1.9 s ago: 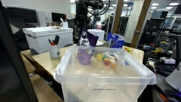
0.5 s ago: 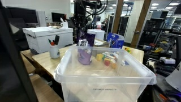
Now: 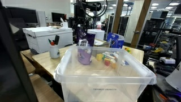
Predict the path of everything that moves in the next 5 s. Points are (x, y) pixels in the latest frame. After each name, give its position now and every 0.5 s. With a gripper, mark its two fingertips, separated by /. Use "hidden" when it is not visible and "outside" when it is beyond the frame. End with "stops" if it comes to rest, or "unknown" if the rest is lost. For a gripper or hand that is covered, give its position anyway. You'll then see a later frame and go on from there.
purple mini eggs bag: (86, 48) (86, 48) (86, 48) (86, 48) (86, 48) (86, 48) (85, 48) (84, 48) (84, 48) (83, 47) (82, 46)
gripper: (83, 35)/(75, 35) (87, 38)/(77, 39) (87, 39)/(77, 40) (86, 38)/(76, 39) (86, 39)/(76, 40) (86, 40)/(77, 41) (84, 42)/(80, 42) (82, 42)/(82, 42) (82, 42)/(81, 42) (80, 39)/(80, 39) (79, 37)/(78, 37)

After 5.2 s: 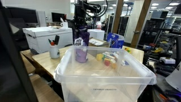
purple mini eggs bag: (81, 46) (79, 44) (76, 43) (73, 39) (71, 31) (72, 14) (78, 3) (93, 14) (97, 27) (95, 40) (93, 49)
gripper: (78, 36)/(78, 36) (77, 32)/(76, 32) (75, 29)/(74, 29) (72, 25)/(71, 25) (69, 17)/(69, 16) outside outside outside (94, 3)/(94, 2) (98, 21)/(98, 21) (89, 32)/(89, 32)

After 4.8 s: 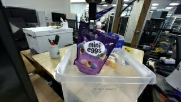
purple mini eggs bag: (94, 48) (92, 51) (90, 52) (88, 53) (87, 53) stops
gripper: (92, 30)/(92, 30) (87, 34)/(87, 34) (84, 36)/(85, 36) (82, 37)/(82, 37) (81, 37)/(81, 37) (79, 34)/(80, 31) (70, 22)/(68, 17) (73, 13)/(68, 8) (79, 14)/(72, 13) (91, 16)/(83, 16) (102, 19)/(93, 20)

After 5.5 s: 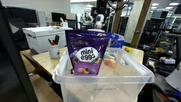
gripper: (104, 23)/(95, 23) (104, 22)/(96, 20) (106, 24)/(97, 23) (111, 27)/(103, 28) (115, 28)/(107, 29) (116, 29)/(108, 29) (118, 30)/(110, 30) (120, 32)/(112, 33) (121, 35)/(113, 35) (119, 38)/(111, 38) (117, 42)/(109, 42)

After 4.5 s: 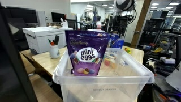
blue Oreo box: (115, 43) (116, 43) (116, 44) (115, 43) (113, 43) (112, 43) stops
gripper: (119, 38)/(111, 38) (117, 42)/(109, 42) (116, 42)/(110, 43) (115, 43)/(112, 43) (112, 41)/(112, 41) (111, 39)/(110, 39) (111, 37)/(109, 37) (112, 33)/(106, 33) (117, 29)/(111, 29) (120, 31)/(117, 31) (120, 34)/(121, 35)

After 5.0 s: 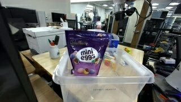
gripper: (120, 34)/(121, 35) (115, 35)/(118, 36) (113, 37)/(115, 39) (113, 39)/(115, 41) (114, 40)/(116, 42) (113, 42)/(114, 45) (114, 45)/(114, 48) (114, 47)/(114, 48) (116, 48)/(116, 48) (114, 45)/(114, 45) (113, 42)/(113, 43)

